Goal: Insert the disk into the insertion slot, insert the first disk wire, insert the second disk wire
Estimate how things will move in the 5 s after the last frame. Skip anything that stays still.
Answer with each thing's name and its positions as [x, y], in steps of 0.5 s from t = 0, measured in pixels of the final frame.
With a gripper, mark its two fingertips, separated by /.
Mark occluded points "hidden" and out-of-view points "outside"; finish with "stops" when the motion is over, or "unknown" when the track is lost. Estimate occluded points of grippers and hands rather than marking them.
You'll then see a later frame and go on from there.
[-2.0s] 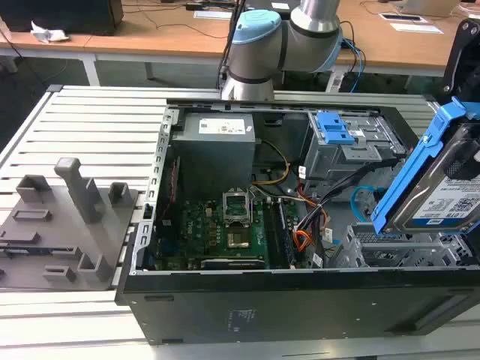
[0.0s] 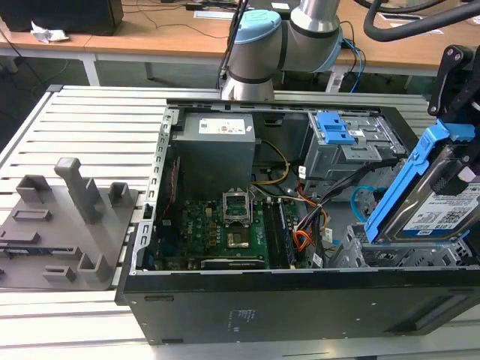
hard disk in blue caddy: [433, 187] [427, 183] [422, 182] [417, 185] [412, 192] [408, 197] [405, 201] [403, 205] [400, 209] [395, 221] [387, 244]
gripper: [428, 166]/[443, 187] [425, 165]/[438, 185] [420, 159]/[433, 178] [413, 166]/[424, 184] [408, 172]/[420, 190] [401, 183]/[411, 201] [395, 192]/[405, 210] [393, 195]/[402, 213] stops

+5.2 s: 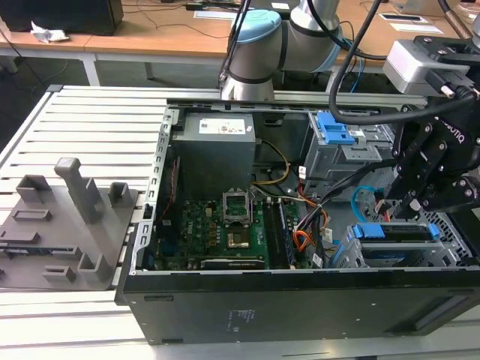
gripper: [392, 193]/[403, 215] [397, 204]/[397, 204] [397, 204]/[397, 204] [401, 204]/[401, 204] [404, 205]/[405, 205] [400, 210]/[400, 211] [399, 216]/[399, 216] [404, 217]/[404, 217] stops

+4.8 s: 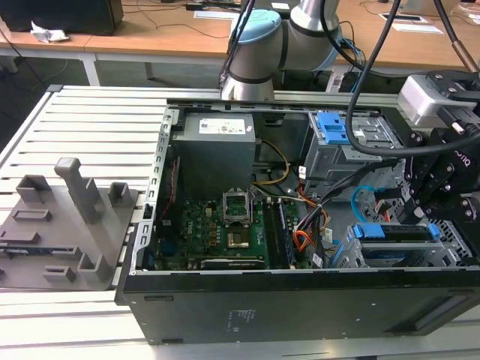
gripper: [405, 217]/[406, 217] [413, 217]/[414, 217] [425, 214]/[425, 215] [427, 210]/[427, 211] [425, 208]/[429, 213] [422, 201]/[432, 219] [415, 191]/[425, 207] [408, 179]/[417, 194] [405, 173]/[413, 188] [402, 169]/[410, 183] [400, 172]/[408, 186]

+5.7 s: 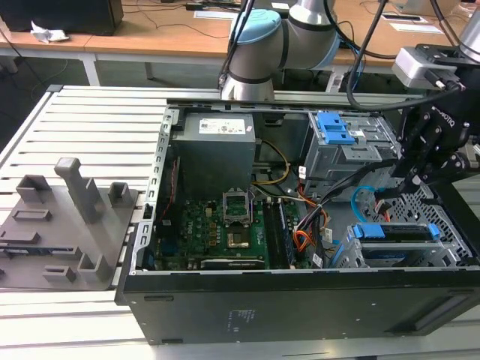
gripper: [397, 174]/[405, 188] [394, 176]/[402, 190] [387, 180]/[394, 194] [386, 183]/[394, 197] [387, 184]/[394, 196] [389, 188]/[391, 192] [389, 188]/[391, 193] [394, 198]/[397, 202] [399, 206]/[401, 211] [401, 211]/[404, 215] [404, 212]/[407, 217]

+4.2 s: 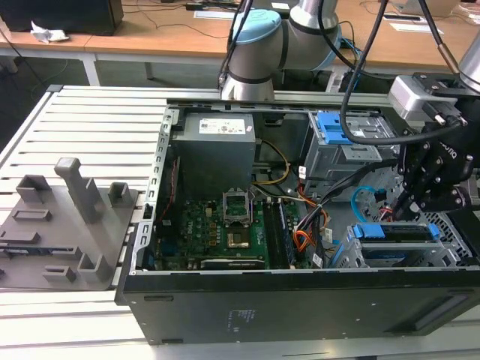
gripper: [400, 208]/[402, 213] [401, 211]/[404, 216] [406, 213]/[408, 218] [408, 216]/[411, 221] [411, 217]/[414, 222] [412, 219]/[415, 224] [413, 220]/[416, 225] [412, 221]/[415, 226] [412, 221]/[415, 227] [416, 212]/[422, 222] [427, 199]/[433, 208]

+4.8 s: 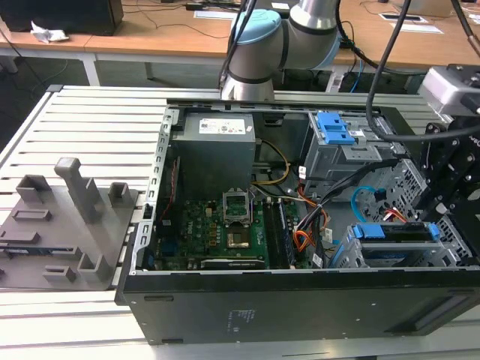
gripper: [422, 205]/[429, 215] [432, 200]/[433, 200] [429, 200]/[429, 200] [419, 200]/[419, 200] [410, 200]/[410, 200] [406, 200]/[407, 200] [406, 200]/[406, 200] [406, 200]/[406, 200] [403, 196]/[409, 205] [401, 192]/[411, 209] [397, 184]/[407, 200]

